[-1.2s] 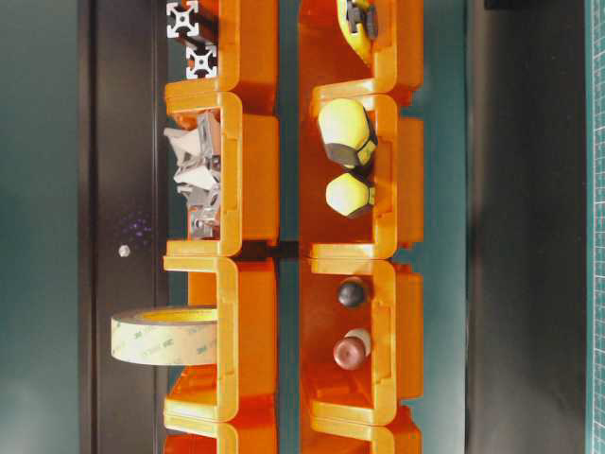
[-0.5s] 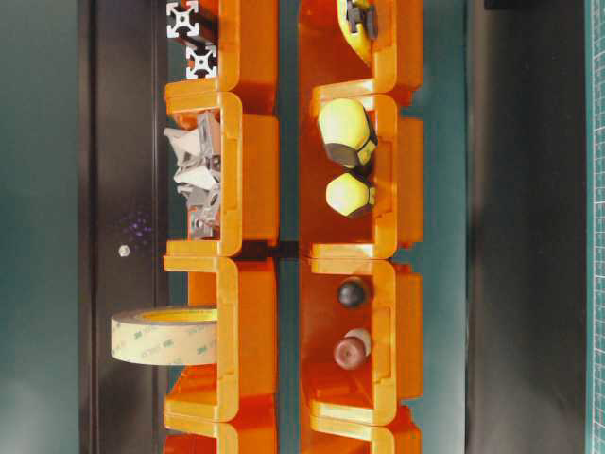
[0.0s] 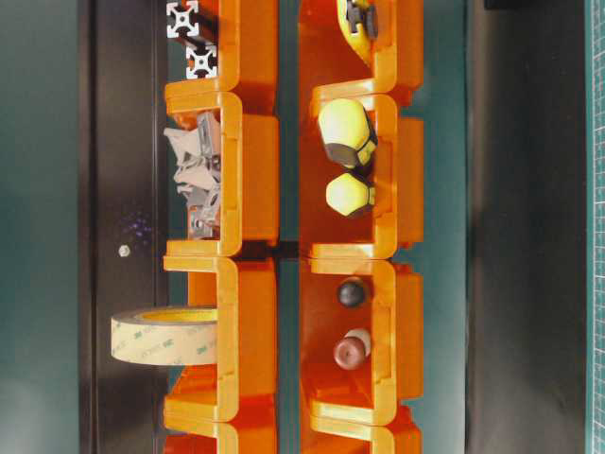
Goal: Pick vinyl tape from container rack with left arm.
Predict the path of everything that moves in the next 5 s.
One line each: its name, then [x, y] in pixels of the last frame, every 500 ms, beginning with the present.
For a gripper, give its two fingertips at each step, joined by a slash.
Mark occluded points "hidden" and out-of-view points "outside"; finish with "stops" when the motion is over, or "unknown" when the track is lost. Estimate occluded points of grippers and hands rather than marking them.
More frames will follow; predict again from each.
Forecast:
red vinyl tape roll: [197, 451] [197, 451] [197, 451] [147, 435] [65, 409] [66, 377] [384, 327] [518, 300] [536, 290] hidden hidden
black robot gripper: outside outside outside outside outside outside [539, 340]/[495, 313] [555, 332]/[511, 306] [578, 320]/[528, 290] [584, 313]/[511, 261] [282, 358]/[280, 299]

